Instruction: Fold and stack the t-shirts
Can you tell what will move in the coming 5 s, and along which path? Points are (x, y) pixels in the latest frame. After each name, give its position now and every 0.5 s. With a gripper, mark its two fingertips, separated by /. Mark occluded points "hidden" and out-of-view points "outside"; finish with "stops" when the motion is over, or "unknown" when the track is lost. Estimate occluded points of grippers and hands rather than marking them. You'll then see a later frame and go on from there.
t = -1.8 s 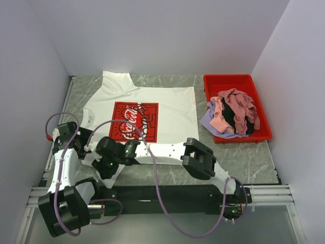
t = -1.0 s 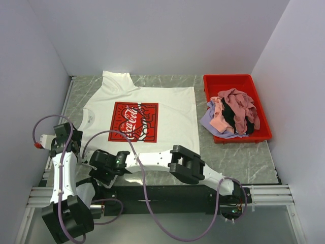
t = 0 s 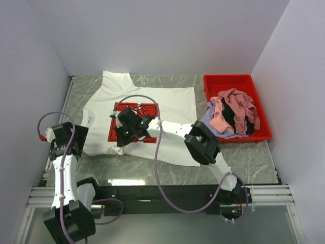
robot's left gripper: (81, 147)/(86, 130) (99, 147)/(107, 132) (102, 149)/(111, 135) (109, 145)/(115, 136) (113, 140)/(114, 138) (109, 141)/(109, 141) (105, 150)/(105, 150) (104, 156)/(106, 152) (104, 153)/(104, 153) (97, 151)/(97, 151) (92, 152)/(92, 152)
robot's right gripper: (118, 147)/(118, 147) (124, 136)/(124, 136) (129, 131)/(132, 130) (141, 128)/(151, 128) (159, 121)/(170, 122) (163, 123)/(174, 124) (169, 129)/(180, 130) (174, 140)/(185, 140) (175, 140)/(186, 140) (181, 142)/(192, 143) (193, 161)/(204, 163)

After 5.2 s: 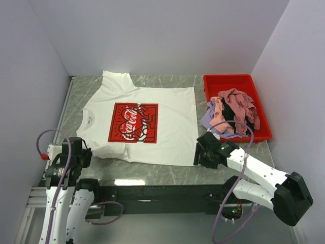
white Coca-Cola t-shirt: (137, 122) (137, 123) (136, 125) (135, 124) (135, 124) (135, 118) (135, 114) (136, 112) stops
robot's left gripper: (90, 152)/(90, 152) (82, 156)/(82, 156) (83, 159)/(83, 159) (83, 161)/(83, 161) (84, 157)/(84, 157) (85, 138)/(85, 138) (85, 124)/(85, 124) (86, 108)/(86, 108) (93, 96)/(93, 96) (94, 97)/(103, 84) (95, 124)/(104, 111)
robot's right gripper: (194, 164)/(206, 166) (194, 164)/(204, 166) (194, 165)/(202, 167) (198, 165)/(198, 165) (197, 156)/(197, 156) (197, 138)/(197, 138) (197, 124)/(197, 124) (197, 121)/(197, 121) (195, 117)/(195, 117) (189, 108)/(200, 111) (175, 123)/(189, 125)

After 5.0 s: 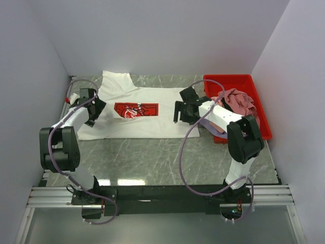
white Coca-Cola t-shirt: (136, 110) (136, 111) (137, 121) (138, 124) stops
robot's left gripper: (94, 121)/(103, 107) (94, 137)/(101, 122) (90, 153)/(97, 137) (102, 142)/(110, 128) (105, 140)/(111, 127) (109, 130)/(115, 118) (113, 110)/(121, 99) (114, 116)/(123, 104) (126, 123)/(136, 112) (122, 115)/(133, 104) (105, 132)/(116, 119)
robot's right gripper: (176, 122)/(189, 124) (175, 132)/(188, 133) (179, 148)/(193, 149) (173, 133)/(187, 134) (175, 131)/(189, 132) (176, 131)/(190, 131) (177, 130)/(191, 131) (177, 129)/(192, 130) (178, 130)/(192, 131) (178, 130)/(192, 131) (173, 138)/(187, 138)

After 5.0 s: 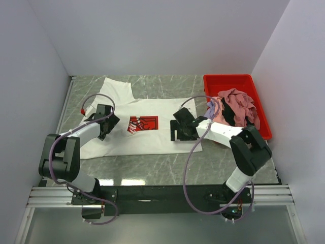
white Coca-Cola t-shirt: (138, 124) (135, 130) (132, 138) stops
robot's left gripper: (105, 134)/(115, 121) (102, 144)/(111, 130) (98, 156)/(106, 141) (91, 106)/(100, 91) (91, 93)/(100, 83) (95, 94)/(101, 89) (98, 94)/(98, 94) (99, 96)/(99, 96) (100, 94)/(100, 94) (101, 101)/(101, 101) (101, 103)/(101, 103)
robot's right gripper: (173, 139)/(187, 139) (173, 148)/(187, 147) (172, 155)/(187, 154) (181, 113)/(197, 117) (186, 113)/(202, 117) (188, 117)/(203, 121) (188, 118)/(204, 122) (186, 111)/(201, 115) (177, 95)/(191, 97) (180, 99)/(192, 102) (182, 103)/(190, 105)

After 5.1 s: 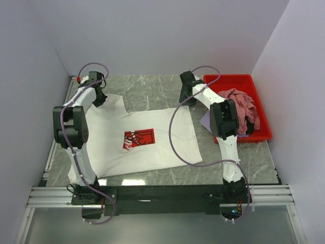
white Coca-Cola t-shirt: (132, 138) (132, 138) (132, 140) (133, 142) (133, 145) (134, 147) (134, 148) stops
robot's left gripper: (101, 104)/(101, 104) (100, 105)/(100, 105) (101, 112)/(101, 112) (94, 124)/(94, 124) (88, 133)/(88, 133) (84, 141)/(84, 141) (81, 145)/(81, 145) (83, 156)/(83, 156) (85, 161)/(85, 161) (84, 168)/(88, 155) (86, 156)/(93, 137)
robot's right gripper: (182, 104)/(190, 106) (186, 106)/(186, 106) (184, 110)/(184, 110) (187, 114)/(187, 114) (190, 115)/(190, 115) (191, 114)/(191, 114) (193, 112)/(193, 112) (194, 113)/(194, 113) (192, 116)/(199, 116) (178, 116)/(188, 116) (145, 139)/(154, 135)

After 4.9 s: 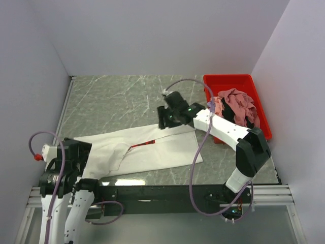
white Coca-Cola t-shirt: (134, 150) (134, 150) (134, 149) (134, 148) (134, 148) (134, 148) (134, 148) (134, 148) (136, 148) (137, 144) (146, 138)
robot's left gripper: (83, 163)/(89, 144) (90, 147)/(98, 131) (93, 151)/(101, 135) (94, 147)/(101, 132) (94, 147)/(101, 132) (94, 147)/(101, 132) (93, 147)/(101, 132) (93, 150)/(101, 135) (101, 145)/(110, 130) (109, 145)/(118, 131) (129, 114)/(139, 103)
robot's right gripper: (159, 127)/(169, 125) (120, 164)/(125, 157) (114, 168)/(118, 162) (115, 168)/(118, 163) (114, 163)/(115, 162) (118, 163)/(118, 163) (123, 166)/(123, 166) (123, 165)/(133, 153) (161, 124)/(175, 121) (164, 133)/(177, 133) (162, 160)/(174, 157)

